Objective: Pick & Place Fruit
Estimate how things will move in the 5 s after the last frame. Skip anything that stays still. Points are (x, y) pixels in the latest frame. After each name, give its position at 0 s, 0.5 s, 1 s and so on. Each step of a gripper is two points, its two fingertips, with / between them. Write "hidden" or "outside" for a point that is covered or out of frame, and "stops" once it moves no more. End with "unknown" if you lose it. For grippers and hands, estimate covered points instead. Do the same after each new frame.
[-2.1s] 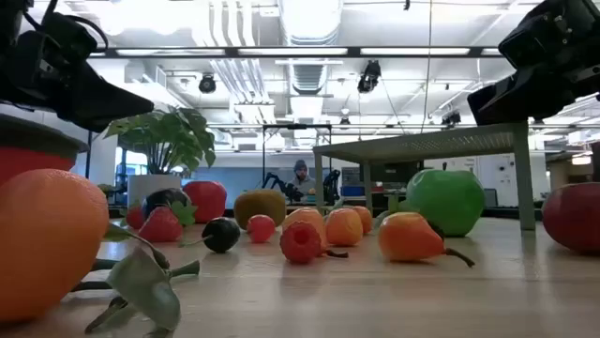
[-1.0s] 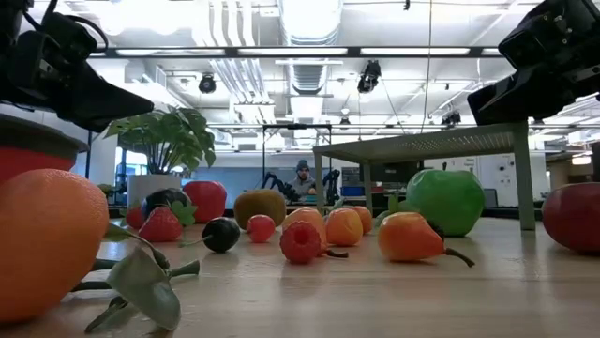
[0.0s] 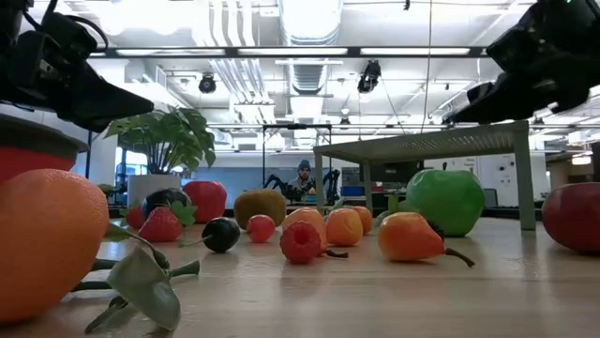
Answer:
red colander with dark rim: (21, 158) (21, 158) (21, 158) (21, 158) (21, 158) (21, 158) (21, 158) (21, 157) (22, 155) (57, 132) (199, 58)
robot's left gripper: (151, 119)/(150, 118) (151, 119)/(150, 118) (162, 56)/(160, 54) (161, 36)/(150, 23) (82, 79)/(56, 58) (33, 112)/(5, 97) (30, 140)/(10, 134) (7, 173)/outside (5, 166)/outside (44, 141)/(41, 139) (202, 62)/(202, 59)
robot's right gripper: (450, 116)/(450, 116) (441, 8)/(441, 8) (441, 4)/(441, 4) (437, 22)/(437, 22) (432, 55)/(432, 55) (433, 68)/(433, 68) (433, 76)/(433, 76) (435, 83)/(435, 83) (435, 84)/(435, 84) (435, 86)/(435, 86) (436, 89)/(436, 89)

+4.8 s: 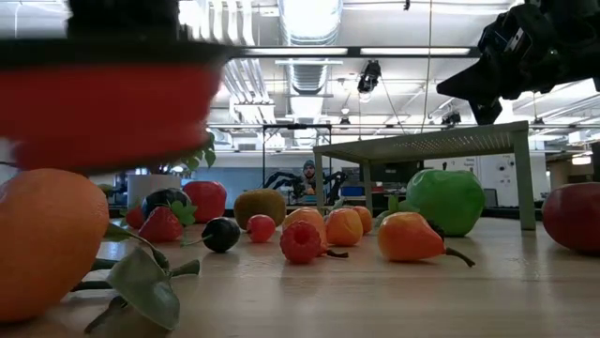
red colander with dark rim: (105, 101) (257, 54) (315, 77) (372, 100) (373, 110) (376, 116) (378, 115) (374, 115) stops
robot's left gripper: (132, 96)/(131, 94) (256, 44)/(257, 41) (311, 49)/(312, 47) (326, 100)/(328, 98) (329, 109)/(331, 107) (328, 111)/(333, 106) (326, 112)/(336, 102) (312, 113)/(322, 105) (283, 72)/(292, 66) outside outside
robot's right gripper: (436, 89)/(436, 89) (435, 84)/(435, 84) (435, 76)/(435, 76) (452, 17)/(452, 17) (455, 9)/(455, 9) (455, 10)/(455, 10) (455, 10)/(455, 11) (456, 16)/(456, 16) (455, 19)/(455, 19) stops

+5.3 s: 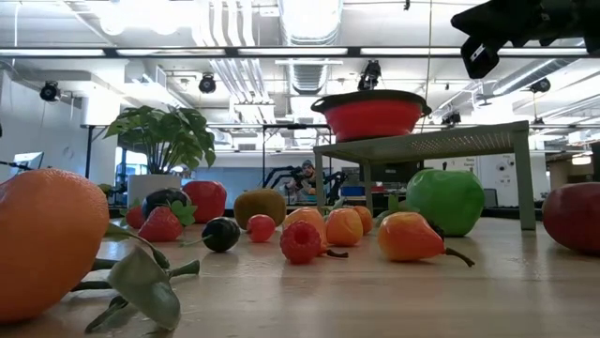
robot's left gripper: outside outside outside outside (211, 16)/outside stops
robot's right gripper: (452, 21)/(452, 21) (454, 23)/(454, 23) (454, 29)/(454, 29) (446, 43)/(446, 44) (453, 21)/(453, 21) (449, 41)/(449, 41) (455, 17)/(455, 17) (464, 41)/(464, 41) (475, 54)/(475, 54) (470, 99)/(470, 100) (457, 139)/(457, 145)

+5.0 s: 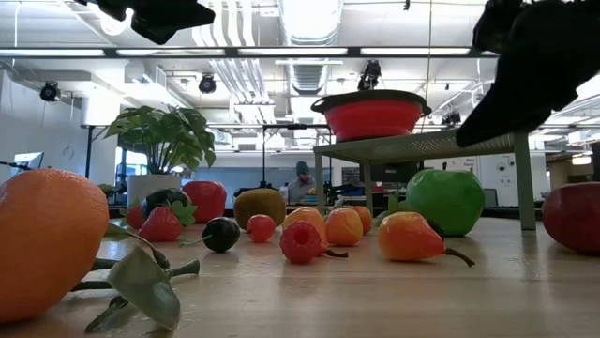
green apple: (445, 202) (445, 202) (444, 202) (445, 202) (446, 202) (437, 177) (423, 138) (401, 75) (387, 38) (386, 55) (385, 66)
robot's right gripper: (457, 139)/(457, 145) (446, 157)/(448, 160) (441, 160)/(443, 162) (436, 165)/(440, 166) (439, 168)/(440, 168) (440, 166)/(440, 166) (421, 94)/(421, 94) (403, 36)/(403, 36) (390, 5)/(390, 5) (383, 19)/(383, 19) (382, 66)/(382, 66)

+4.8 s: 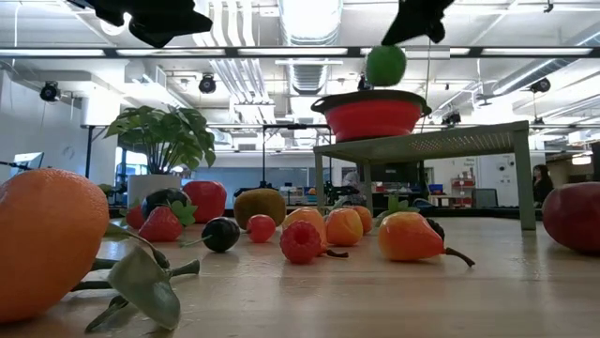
robot's right gripper: (383, 48)/(383, 48) (376, 81)/(376, 81) (381, 100)/(381, 100) (384, 104)/(384, 104) (382, 98)/(387, 100) (377, 64)/(381, 68) (373, 30)/(373, 32) (430, 18)/(429, 21) outside/(495, 6) (552, 21)/(533, 44) (579, 71)/(544, 100)

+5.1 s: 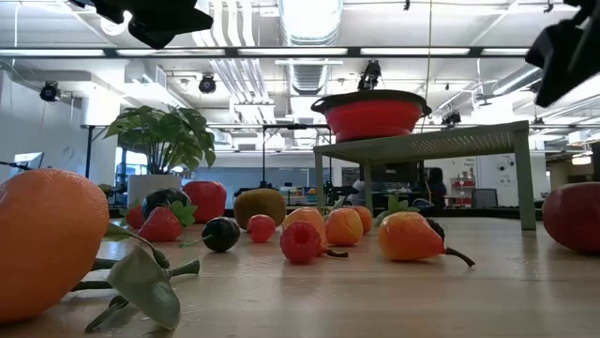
robot's right gripper: (581, 80)/(546, 107) outside outside outside outside outside outside outside outside outside outside

